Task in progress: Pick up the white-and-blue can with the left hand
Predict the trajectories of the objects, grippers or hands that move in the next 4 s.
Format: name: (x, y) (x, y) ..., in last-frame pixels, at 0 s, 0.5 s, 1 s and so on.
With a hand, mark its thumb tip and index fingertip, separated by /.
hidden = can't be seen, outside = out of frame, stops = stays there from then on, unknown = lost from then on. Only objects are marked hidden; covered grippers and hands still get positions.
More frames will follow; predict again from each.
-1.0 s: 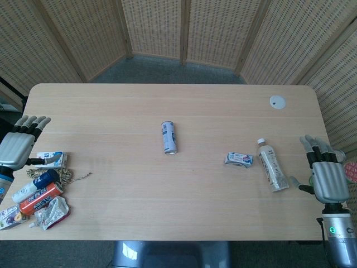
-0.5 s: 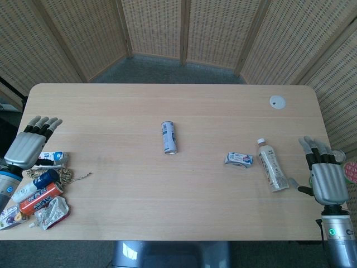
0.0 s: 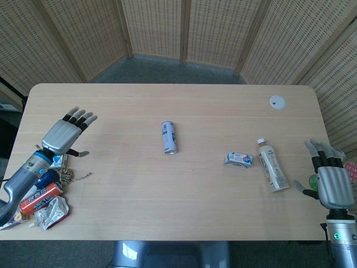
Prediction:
white-and-blue can: (169, 137) (169, 137) (169, 137) (169, 137) (169, 137) (164, 138) (154, 135) (149, 128) (140, 119)
left robot hand: (88, 152)/(96, 117) (122, 149)/(139, 119) (144, 150)/(165, 125) (154, 153)/(176, 132) (159, 153)/(177, 138) (162, 153)/(175, 140) (160, 149)/(167, 138) (153, 138)/(160, 129) (144, 129)/(152, 119)
right robot hand: (295, 181)/(306, 142) (307, 185)/(322, 144) (316, 187)/(335, 146) (326, 189)/(349, 148) (334, 192)/(356, 151) (336, 193)/(356, 152) (334, 192)/(356, 152) (330, 191)/(354, 151) (326, 191)/(349, 150)

